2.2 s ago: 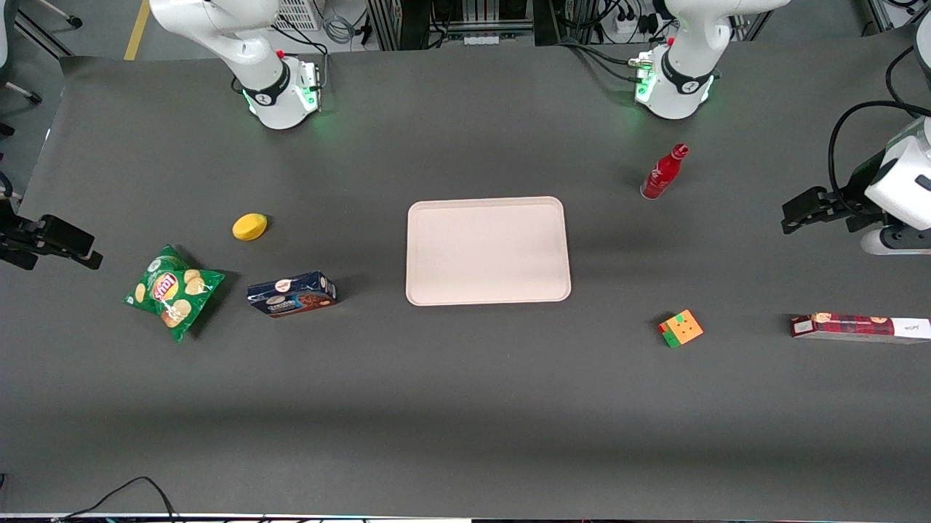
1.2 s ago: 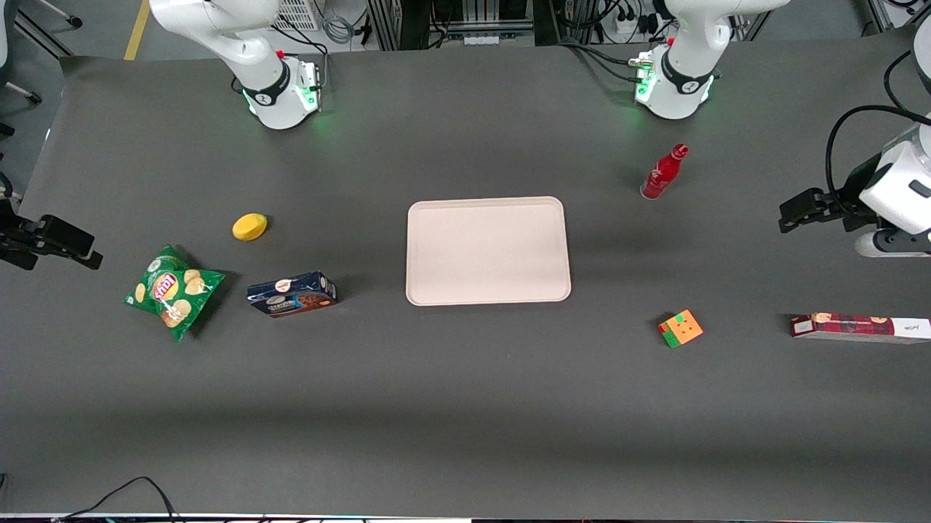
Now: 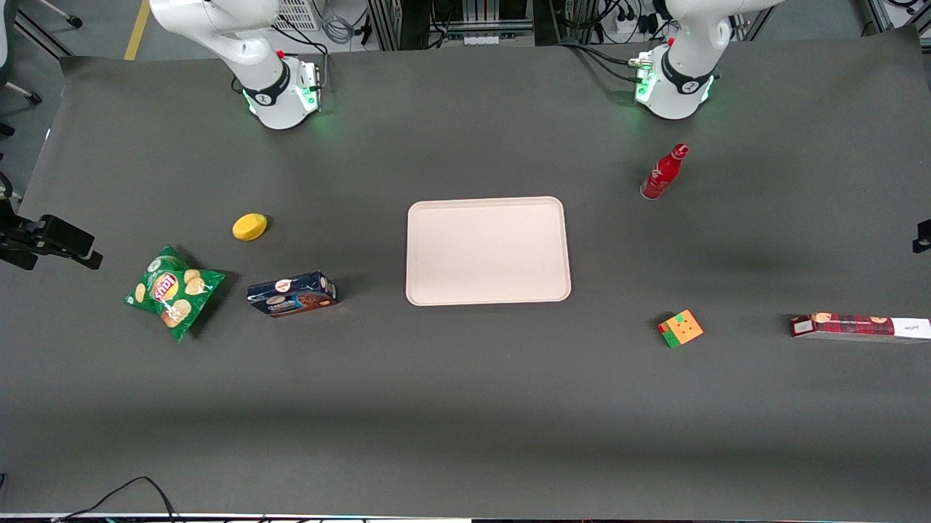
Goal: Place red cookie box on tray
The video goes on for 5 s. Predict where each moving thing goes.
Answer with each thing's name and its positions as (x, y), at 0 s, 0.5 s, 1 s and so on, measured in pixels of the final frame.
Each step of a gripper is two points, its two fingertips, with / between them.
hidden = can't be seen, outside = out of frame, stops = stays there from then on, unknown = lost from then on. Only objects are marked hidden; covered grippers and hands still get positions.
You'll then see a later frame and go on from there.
red cookie box: (863, 328) (863, 328) (863, 328) (863, 328) (863, 328) (863, 328) (863, 328) (863, 328) (863, 328) (864, 328) (895, 347)
gripper: (916, 248)/outside outside (914, 273)/outside (896, 278)/(912, 323) (888, 285)/(899, 328) (885, 295)/(894, 337) (876, 301)/(885, 342) (867, 302)/(876, 343) (860, 306)/(869, 344) (858, 322)/(861, 333) (894, 343)/(898, 354)

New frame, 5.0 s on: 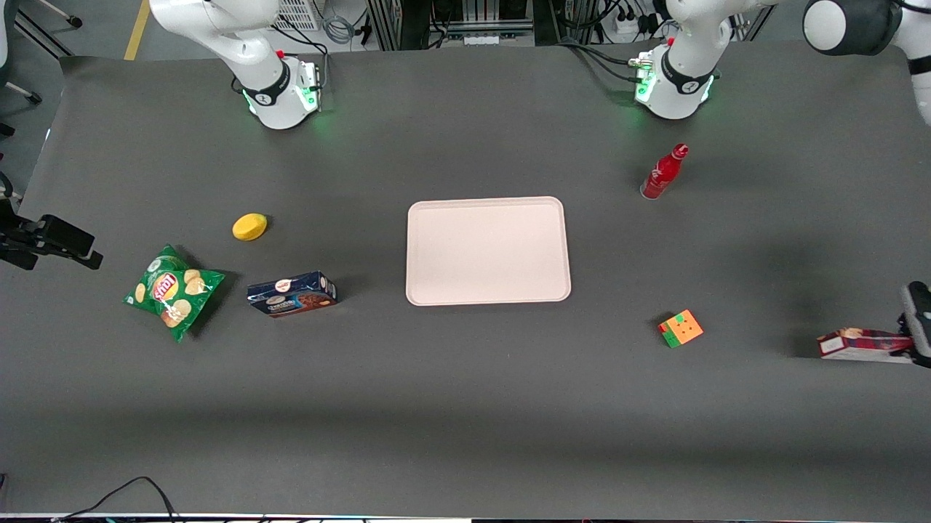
red cookie box: (892, 347) (928, 340) (923, 331) (814, 304) (705, 277) (607, 257) (552, 246) (541, 239) stops
gripper: (889, 341)/(893, 352) outside outside (868, 312)/(881, 322) (697, 284)/(710, 288) (601, 265)/(612, 263) (542, 245)/(552, 244) (529, 233)/(538, 232) (538, 238)/(547, 238) (538, 246)/(546, 246) (532, 247)/(553, 246)

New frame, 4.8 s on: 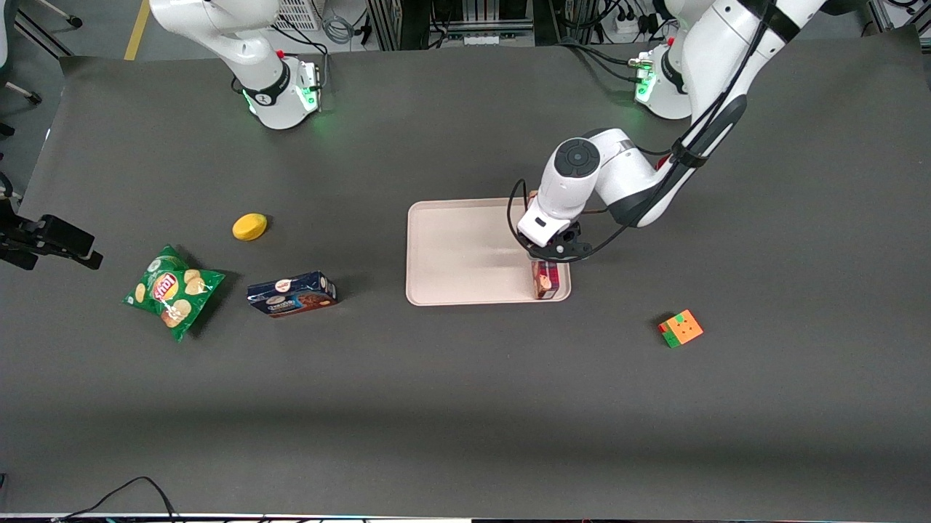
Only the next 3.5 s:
gripper: (536, 246)/(548, 246) (532, 253)/(569, 249) (555, 255)/(601, 254) (619, 247)/(674, 256) (739, 241)/(801, 248) (776, 249)/(833, 256) (763, 230)/(823, 237) (758, 227)/(817, 235)

